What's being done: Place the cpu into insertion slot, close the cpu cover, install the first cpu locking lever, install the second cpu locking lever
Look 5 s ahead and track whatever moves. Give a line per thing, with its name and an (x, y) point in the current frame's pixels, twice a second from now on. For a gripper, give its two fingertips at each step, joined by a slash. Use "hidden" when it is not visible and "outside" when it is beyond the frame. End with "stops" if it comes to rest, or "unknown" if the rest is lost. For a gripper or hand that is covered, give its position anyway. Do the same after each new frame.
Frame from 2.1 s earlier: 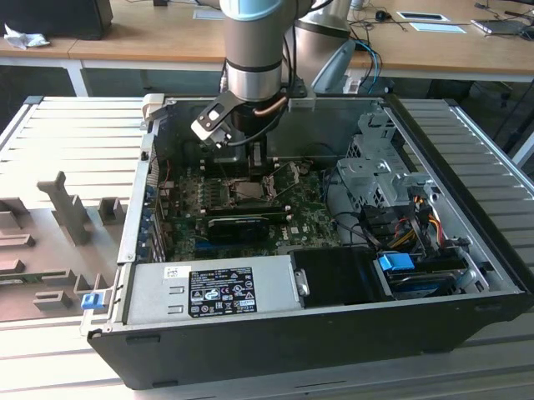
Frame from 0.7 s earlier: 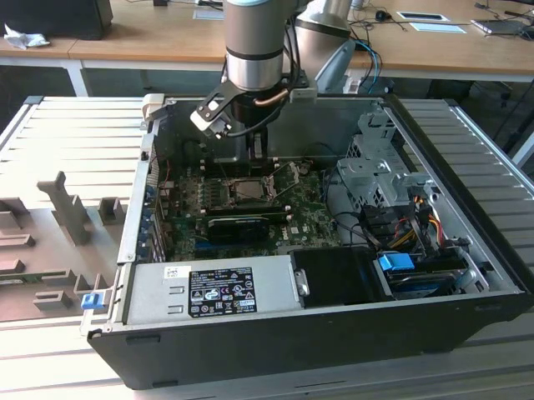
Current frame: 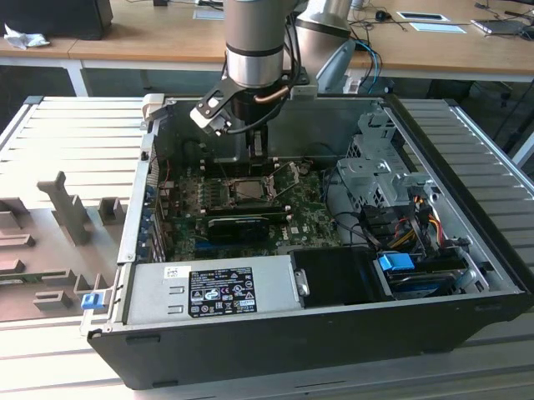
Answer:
gripper: (258, 179)/(258, 179) (258, 178)/(258, 178) (258, 177)/(258, 177) (259, 177)/(259, 176) (260, 174)/(260, 174) (261, 173)/(261, 173) (262, 172)/(262, 172) stops

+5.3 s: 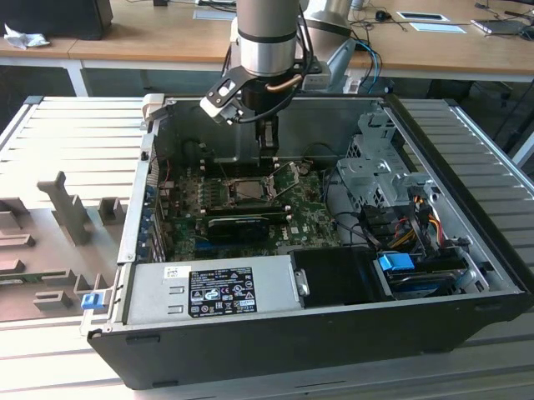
gripper: (266, 172)/(266, 172) (266, 172)/(266, 172) (267, 172)/(267, 171) (267, 169)/(267, 169) (268, 166)/(268, 166) (275, 167)/(275, 166) (279, 166)/(279, 166) (281, 166)/(281, 166) (285, 167)/(285, 167) (290, 171)/(290, 170) (300, 173)/(300, 173)

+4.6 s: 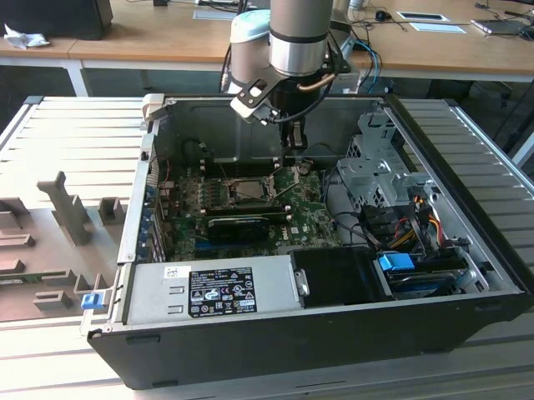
gripper: (291, 171)/(291, 171) (302, 173)/(302, 173) (309, 174)/(309, 174) (311, 176)/(311, 176) (307, 178)/(307, 178) (302, 179)/(301, 178) (297, 179)/(297, 179) (295, 179)/(295, 179) (292, 179)/(292, 179) stops

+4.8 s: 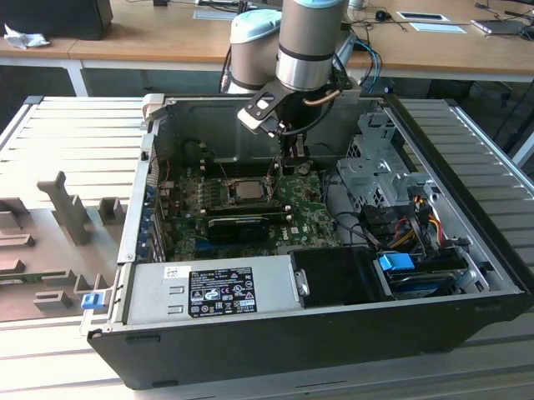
metal CPU socket cover: (274, 177) (274, 177) (273, 177) (272, 177) (271, 177) (266, 181) (260, 184) (255, 187) (250, 190) stops
gripper: (289, 179)/(289, 179) (288, 179)/(288, 179) (288, 179)/(288, 179) (287, 179)/(287, 179) (286, 179)/(286, 179) (280, 180)/(280, 180) (275, 181)/(275, 181) (269, 186)/(269, 186) (259, 187)/(259, 186) (253, 187)/(253, 187) (250, 187)/(250, 187)

